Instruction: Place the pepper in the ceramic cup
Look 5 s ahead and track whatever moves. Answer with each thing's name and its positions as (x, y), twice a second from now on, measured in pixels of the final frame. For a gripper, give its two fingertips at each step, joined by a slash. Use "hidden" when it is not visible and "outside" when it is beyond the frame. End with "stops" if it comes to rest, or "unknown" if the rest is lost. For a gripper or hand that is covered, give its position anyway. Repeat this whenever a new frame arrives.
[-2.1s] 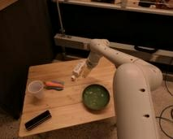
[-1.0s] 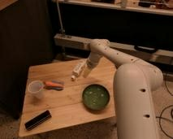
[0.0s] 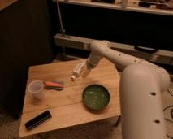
robot's right gripper: (83, 77)/(88, 68) (77, 79)/(79, 66) (65, 80)/(66, 66) (61, 82)/(62, 69) (59, 84)/(60, 72) (58, 86)/(59, 74) (56, 87)/(57, 75) (55, 88)/(56, 76) (54, 88)/(55, 76) (56, 88)/(55, 76) (58, 87)/(55, 76)

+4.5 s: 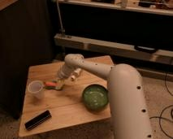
robot's right gripper: (56, 88)/(55, 76) (58, 87)/(55, 76) (57, 89)/(54, 77) (56, 89)/(52, 78) (55, 89)/(52, 78) (55, 89)/(51, 79) (55, 90)/(51, 79) (54, 89)/(51, 81) (53, 85)/(53, 84) (54, 84)/(53, 83) (56, 80)/(56, 80)

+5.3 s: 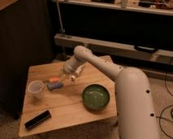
orange toy carrot: (55, 80) (56, 79) (53, 78) (46, 80) (41, 80) (39, 80) (39, 82) (40, 82) (40, 82) (39, 84) (38, 85)
robot's right gripper: (58, 78)/(58, 77) (59, 78)/(59, 77) (56, 77)/(55, 76) (49, 77)/(48, 76) (43, 78)/(43, 77) (41, 77)/(41, 76) (41, 79)/(41, 78) (43, 83)/(40, 77) (45, 86)/(38, 72) (45, 86)/(39, 72) (46, 85)/(40, 71)

